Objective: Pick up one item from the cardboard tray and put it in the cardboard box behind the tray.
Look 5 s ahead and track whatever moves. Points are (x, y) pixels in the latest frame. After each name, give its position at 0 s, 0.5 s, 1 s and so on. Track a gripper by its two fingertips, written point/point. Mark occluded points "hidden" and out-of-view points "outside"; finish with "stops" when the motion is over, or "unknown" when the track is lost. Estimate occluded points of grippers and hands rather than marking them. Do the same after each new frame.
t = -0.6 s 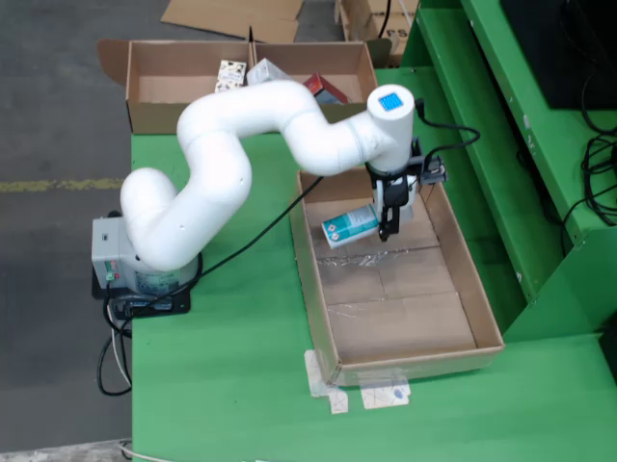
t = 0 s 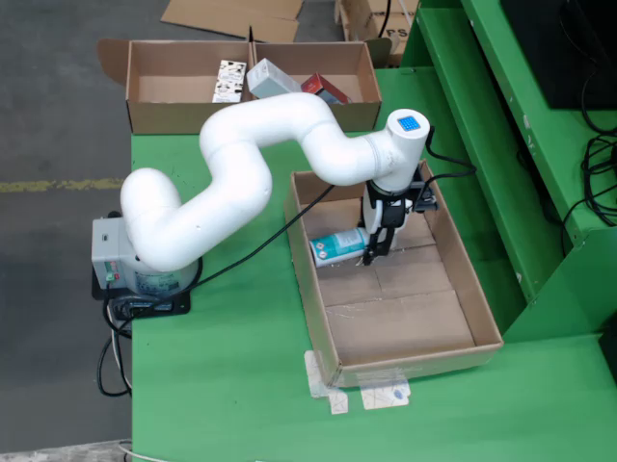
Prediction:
teal and white spray can: (354, 243) (436, 193) (487, 151) (476, 116) (438, 77) (382, 59) (338, 71) (303, 96) (286, 108) (267, 106) (248, 104)
black two-finger gripper: (367, 263)/(363, 231) (456, 206)/(441, 179) (511, 160)/(489, 137) (500, 126)/(477, 104) (463, 90)/(439, 66) (405, 71)/(381, 48) (361, 80)/(337, 56) (326, 104)/(303, 81) (308, 116)/(284, 91) (290, 114)/(263, 90) (270, 112)/(241, 91)

